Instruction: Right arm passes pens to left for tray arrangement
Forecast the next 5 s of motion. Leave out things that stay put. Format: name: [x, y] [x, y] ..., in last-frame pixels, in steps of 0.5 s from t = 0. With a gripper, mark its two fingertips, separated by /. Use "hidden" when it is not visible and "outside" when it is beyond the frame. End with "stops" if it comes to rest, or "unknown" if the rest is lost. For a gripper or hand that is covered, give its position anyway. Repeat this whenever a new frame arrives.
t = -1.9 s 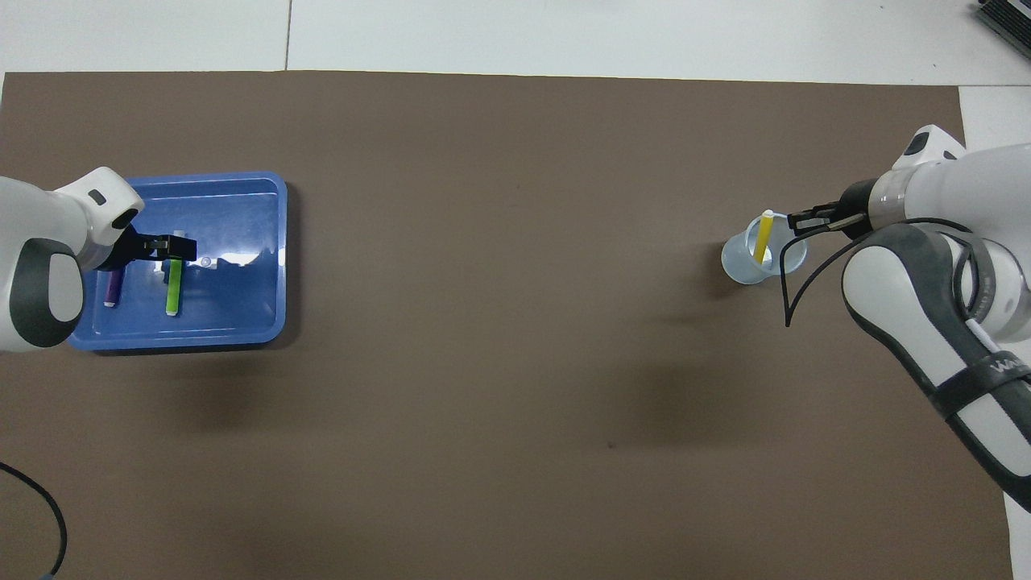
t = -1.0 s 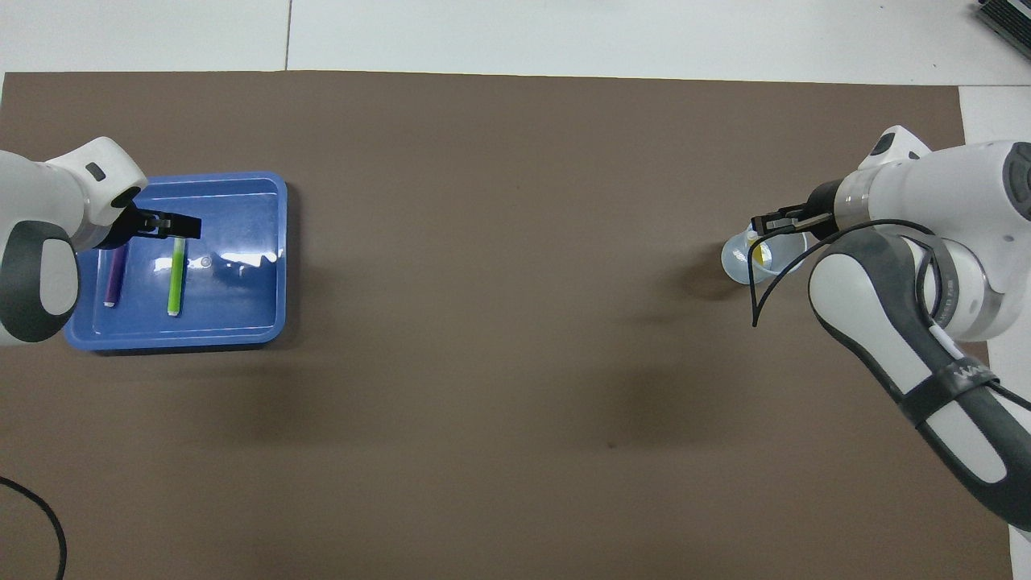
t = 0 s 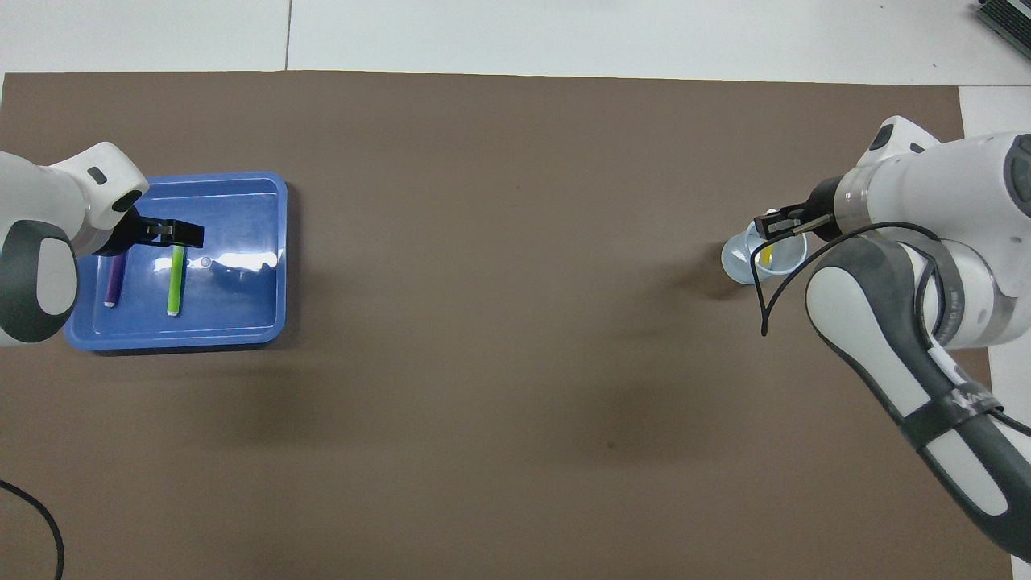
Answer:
robot's left gripper: [196, 238]/[134, 235] [197, 239]/[136, 236] [199, 238]/[138, 237] [193, 238]/[132, 238] [206, 239]/[146, 240] [208, 237]/[150, 240] [213, 237]/[154, 240] [215, 237]/[157, 240] [223, 238]/[164, 240] stops

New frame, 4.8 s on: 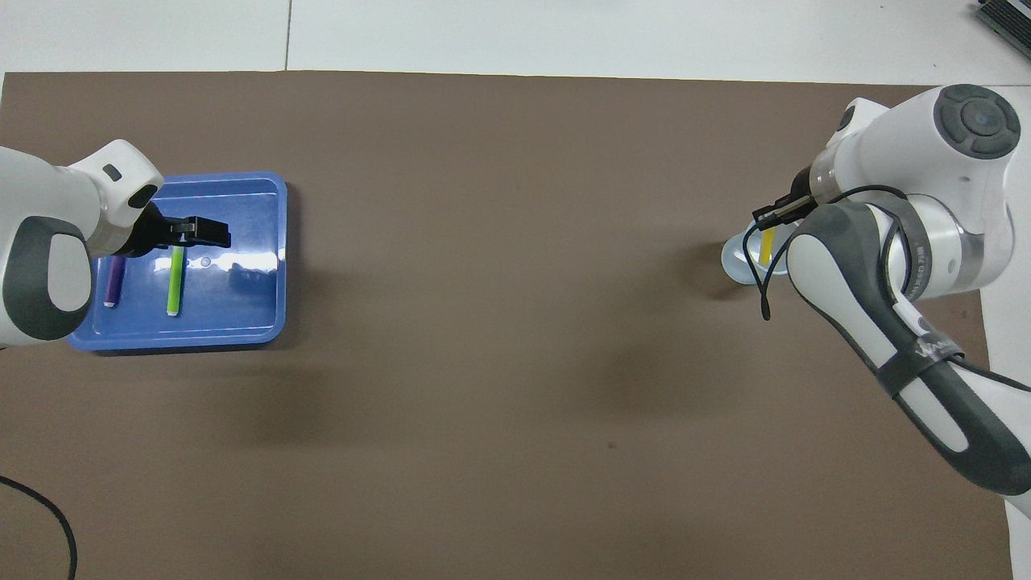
yellow pen: [767, 243] [767, 243] [784, 235] [801, 219] [753, 217] [601, 192] [534, 187] [456, 185] stops
robot's left gripper: [224, 238]/[166, 240] [226, 239]/[168, 241] [226, 239]/[168, 240] [227, 239]/[169, 240] [249, 239]/[191, 238] [333, 248]/[281, 261] [378, 266]/[325, 274] [380, 270]/[329, 268] [367, 258]/[324, 268] [381, 219]/[346, 256] [382, 216]/[346, 251]
robot's right gripper: [775, 216]/[764, 220] [775, 216]/[764, 220] [793, 200]/[782, 204] [827, 178]/[813, 182] [768, 180]/[755, 179] [632, 166]/[621, 159] [518, 167]/[510, 156] [502, 170]/[495, 159] stops

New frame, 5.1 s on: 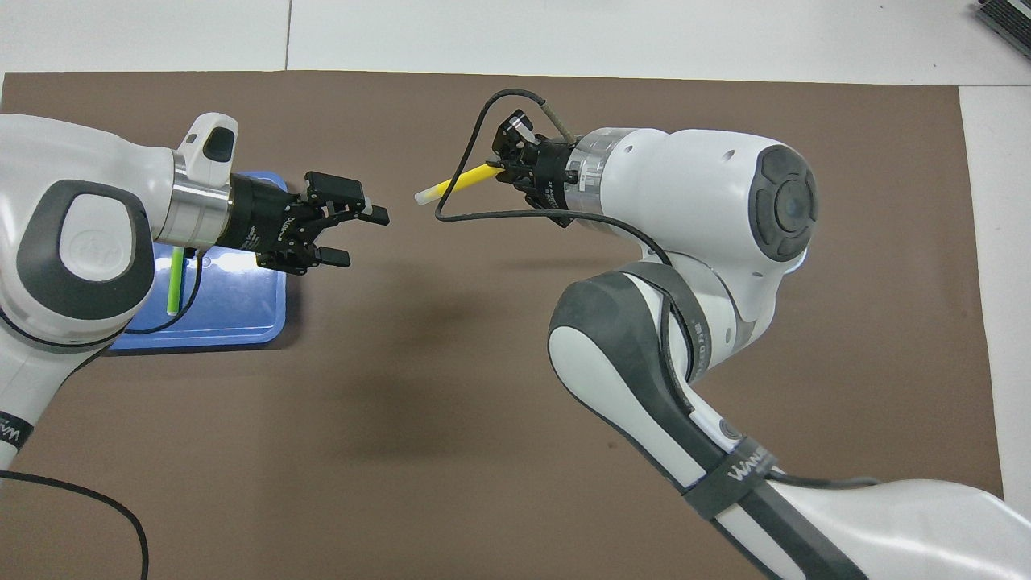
yellow pen: [459, 182] [459, 182] [459, 182] [459, 182] [457, 186] [453, 190] [452, 193] [446, 196] stops
robot's left gripper: [380, 216]/[343, 244] [389, 214]/[345, 193] [383, 194]/[340, 157] [429, 184]/[388, 139] [439, 192]/[401, 145] [460, 206]/[433, 153] [455, 208]/[436, 161] [461, 202]/[451, 174] [456, 198]/[451, 185] stops
robot's right gripper: [502, 170]/[494, 159] [502, 170]/[494, 159] [503, 170]/[496, 158] [503, 170]/[495, 158] [499, 173]/[491, 162] [495, 178]/[487, 167] [494, 180]/[486, 169] [488, 183]/[481, 172] stops

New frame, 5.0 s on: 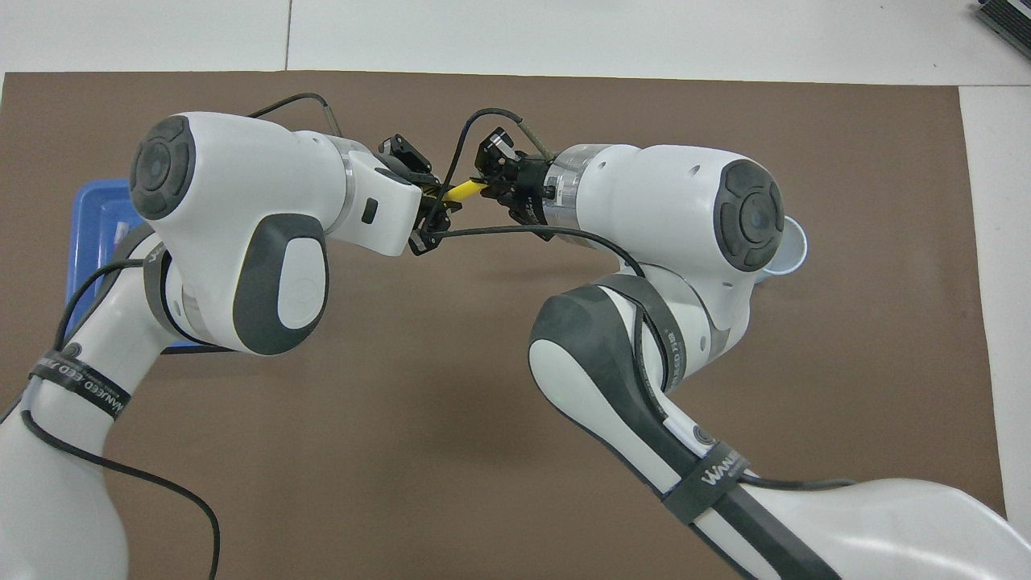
yellow pen: [443, 198] [418, 197] [340, 205] [292, 238] [242, 267] [230, 274] [237, 269] stops
robot's left gripper: [452, 204]/[448, 191] [424, 203]/[419, 191] [348, 212]/[342, 203] [287, 248]/[278, 244] [235, 264]/[224, 262] [239, 268]/[228, 268] [246, 270]/[236, 270] [244, 267]/[234, 267] [255, 266]/[223, 267] [255, 266]/[222, 267] [254, 245]/[200, 248]
robot's right gripper: [486, 186]/[478, 175] [511, 193]/[480, 146] [617, 193]/[570, 140] [779, 220]/[712, 194] [907, 255]/[826, 253] [940, 267]/[857, 270] stops

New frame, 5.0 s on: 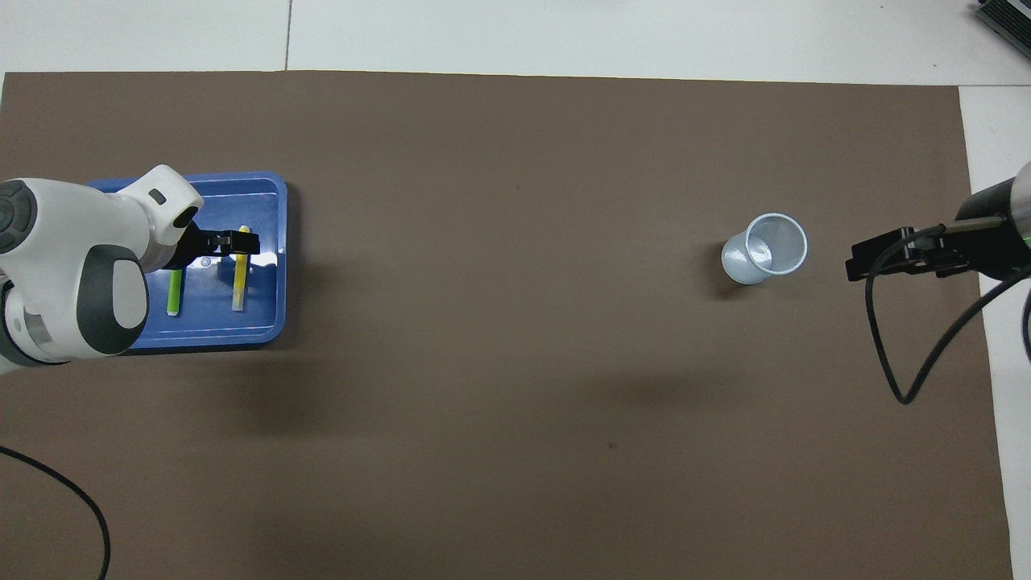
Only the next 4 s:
robot's left gripper: [254, 246]/[200, 248] [233, 233]/[173, 234] [208, 233]/[142, 234] [193, 233]/[125, 234] [168, 254]/[92, 253] [129, 289]/[48, 291] [93, 320]/[7, 325] [91, 310]/[4, 314] [78, 309]/outside

